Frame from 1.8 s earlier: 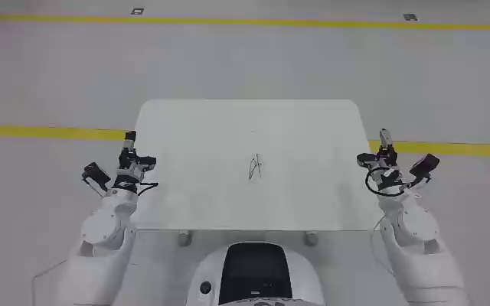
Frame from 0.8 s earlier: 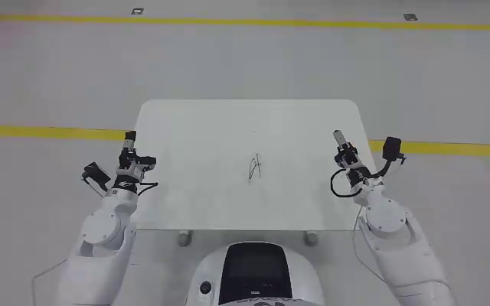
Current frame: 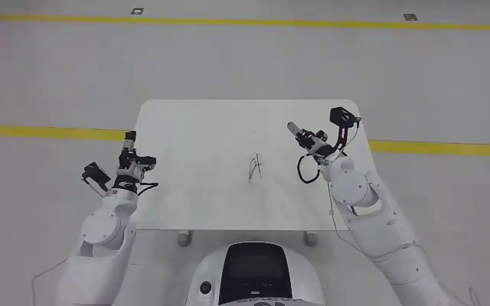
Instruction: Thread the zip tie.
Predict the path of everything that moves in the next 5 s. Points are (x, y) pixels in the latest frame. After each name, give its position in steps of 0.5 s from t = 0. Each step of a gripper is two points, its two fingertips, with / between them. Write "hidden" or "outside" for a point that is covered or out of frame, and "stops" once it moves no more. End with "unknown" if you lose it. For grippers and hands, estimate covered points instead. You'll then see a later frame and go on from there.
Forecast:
robot's right gripper: (287, 124)/(315, 137) (262, 123)/(298, 127) (244, 141)/(281, 137) (244, 141)/(281, 137) (235, 151)/(272, 142) (231, 165)/(268, 156) (228, 169)/(264, 160) (226, 171)/(262, 165) (226, 171)/(262, 164) (230, 168)/(262, 163) (242, 167)/(256, 166)

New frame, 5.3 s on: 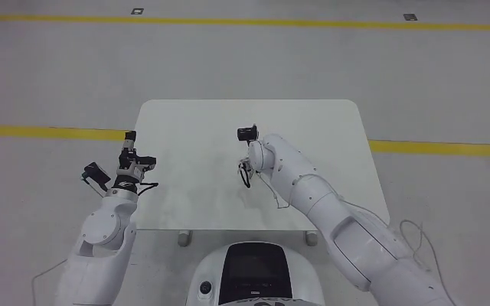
robot's right gripper: (245, 168)/(254, 167) (250, 171)/(255, 170) (250, 172)/(257, 171) (250, 174)/(259, 173) (252, 176)/(259, 175) (253, 172)/(258, 172) (254, 174)/(260, 174) (257, 175)/(257, 175) (254, 169)/(255, 169) (251, 164)/(251, 164) (250, 159)/(250, 158)

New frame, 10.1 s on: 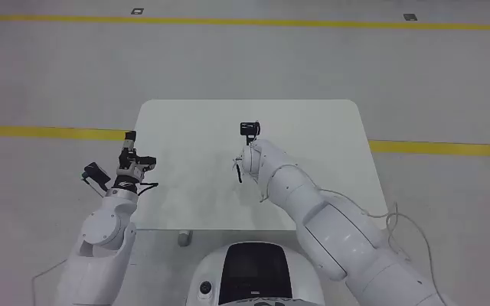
thin black zip tie: hidden hidden (252, 151) (254, 150) (256, 152) (245, 152) (237, 150) (238, 146) (238, 144) (236, 144) (234, 144)
robot's left gripper: (149, 159)/(130, 132) (149, 159)/(130, 132) (149, 159)/(130, 132) (149, 159)/(130, 132) (149, 159)/(130, 132) (149, 159)/(130, 132) (149, 159)/(130, 132) (149, 159)/(130, 132) (147, 156)/(130, 130) (132, 150)/(142, 141) (149, 154)/(184, 165)
robot's right gripper: (250, 157)/(251, 157) (253, 156)/(253, 156) (253, 153)/(253, 153) (253, 151)/(253, 151) (254, 156)/(254, 156) (246, 156)/(246, 156) (235, 157)/(236, 157) (235, 149)/(235, 149) (233, 149)/(234, 149) (226, 148)/(227, 148) (229, 149)/(229, 149)

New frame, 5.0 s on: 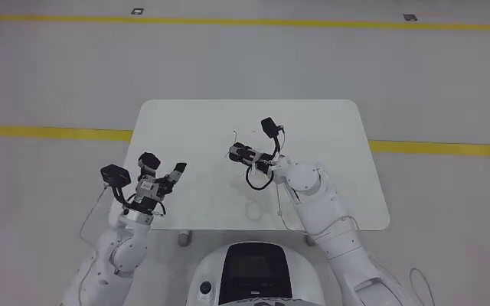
thin black zip tie: (234, 144) (232, 142) (231, 139) (226, 139) (224, 143) (226, 146) (228, 147) (230, 148) (230, 150) (228, 153) (226, 155)
robot's left gripper: (149, 154)/(184, 165) (157, 154)/(196, 172) (169, 160)/(206, 183) (185, 158)/(219, 184) (196, 157)/(229, 186) (196, 157)/(229, 186) (198, 158)/(231, 187) (197, 157)/(230, 186) (205, 160)/(224, 176) (207, 160)/(224, 175) (210, 162)/(223, 174)
robot's right gripper: (229, 149)/(229, 149) (230, 148)/(230, 148) (227, 144)/(227, 144) (221, 145)/(221, 145) (220, 148)/(220, 148) (221, 151)/(222, 151) (224, 153)/(224, 154) (226, 154)/(226, 154) (226, 156)/(226, 156) (223, 159)/(223, 159) (222, 161)/(222, 161)

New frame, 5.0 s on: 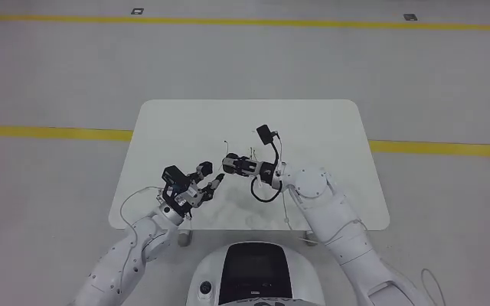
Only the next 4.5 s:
thin black zip tie: (226, 155) (225, 157) (224, 158) (224, 158) (223, 160) (226, 163) (227, 168) stops
robot's left gripper: (210, 162)/(223, 174) (211, 163)/(223, 173) (213, 165)/(220, 171) (215, 166)/(221, 172) (219, 170)/(219, 170) (218, 172)/(218, 172) (220, 175)/(220, 175) stops
robot's right gripper: (222, 161)/(222, 161) (221, 163)/(221, 163) (220, 163)/(220, 164) (220, 164)/(220, 164) (219, 166)/(219, 166) (218, 163)/(227, 168) (220, 161)/(233, 170) stops

